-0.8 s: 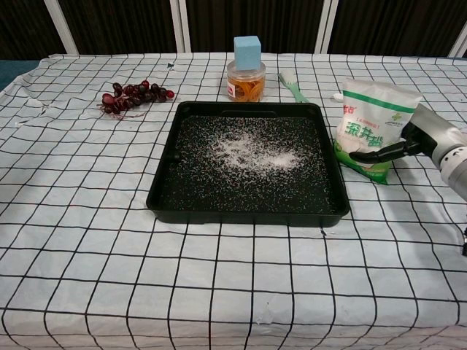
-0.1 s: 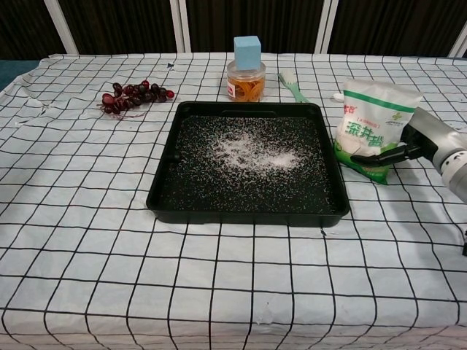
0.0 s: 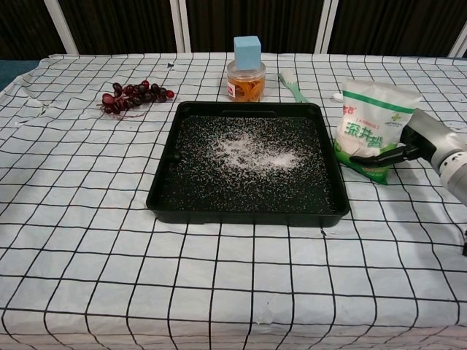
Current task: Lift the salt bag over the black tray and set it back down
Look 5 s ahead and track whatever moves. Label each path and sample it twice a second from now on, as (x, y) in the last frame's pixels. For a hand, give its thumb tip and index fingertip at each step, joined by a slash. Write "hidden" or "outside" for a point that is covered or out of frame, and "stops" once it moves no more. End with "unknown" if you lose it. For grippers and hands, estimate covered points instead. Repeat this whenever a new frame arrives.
white and green salt bag: (373, 131) (374, 128) (381, 98) (366, 97) (355, 96) (349, 93) (355, 90) (362, 94) (362, 97) (361, 100) (357, 104)
black five-fingered robot hand: (350, 159)/(365, 129) (349, 152)/(363, 133) (354, 126)/(369, 104) (354, 131)/(358, 104) (356, 134)/(349, 104) (355, 130)/(343, 101) (364, 124)/(346, 97) (370, 126)/(350, 99) (370, 126)/(349, 100) (371, 127)/(348, 102) (369, 130)/(344, 105)

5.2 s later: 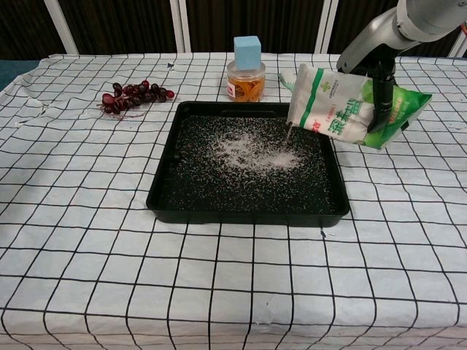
white and green salt bag: (355, 106) (332, 93) (326, 62) (360, 43) (391, 65) (400, 89) (389, 112) (377, 125) (368, 133) (366, 141) (369, 161)
black five-fingered robot hand: (368, 131)/(341, 106) (343, 122)/(322, 93) (328, 97)/(323, 66) (349, 74)/(354, 46) (372, 95)/(383, 69) (378, 115)/(392, 92) (368, 134)/(381, 114) (355, 146)/(369, 127) (351, 149)/(366, 117) (364, 150)/(370, 106) (420, 162)/(407, 117)

